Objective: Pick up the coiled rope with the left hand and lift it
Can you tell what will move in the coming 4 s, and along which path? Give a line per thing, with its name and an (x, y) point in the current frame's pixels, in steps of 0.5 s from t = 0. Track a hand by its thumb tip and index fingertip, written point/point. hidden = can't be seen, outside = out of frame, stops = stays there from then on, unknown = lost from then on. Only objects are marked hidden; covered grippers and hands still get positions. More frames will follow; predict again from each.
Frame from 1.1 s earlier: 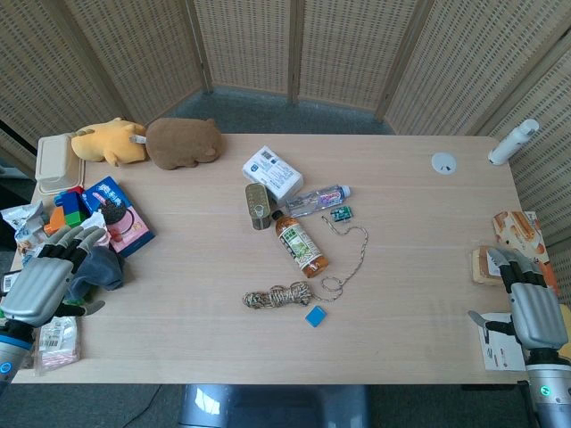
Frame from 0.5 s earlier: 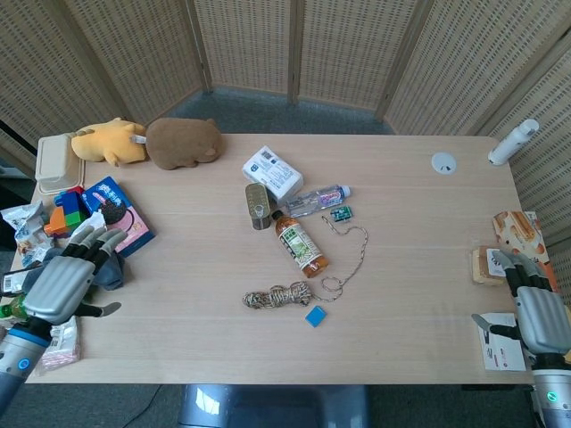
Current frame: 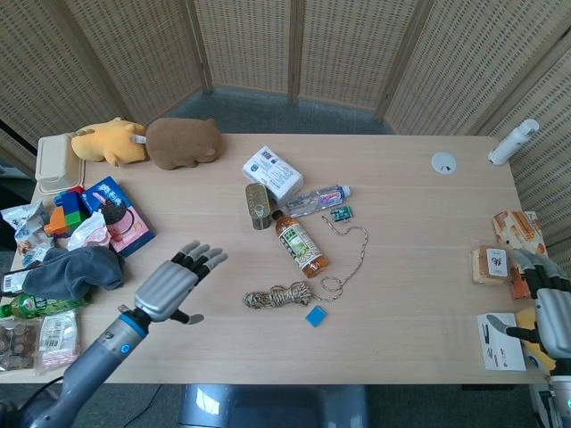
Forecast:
coiled speckled rope: (287, 292) (287, 292) (287, 292) (287, 295) (282, 296) (271, 285) (258, 254) (246, 209) (242, 196)
left robot hand: (203, 317)/(227, 256) (252, 317)/(280, 264) (269, 322)/(298, 269) (272, 320)/(289, 282) (265, 313)/(275, 291) (255, 297)/(263, 279) (244, 265)/(251, 244) (233, 221)/(237, 198) (230, 210)/(233, 185)
right robot hand: (488, 317)/(513, 251) (523, 325)/(558, 259) (535, 326)/(569, 262) (542, 327)/(569, 263) (543, 325)/(569, 261) (541, 323)/(569, 259) (535, 323)/(569, 259) (527, 323)/(569, 259) (525, 323)/(569, 259)

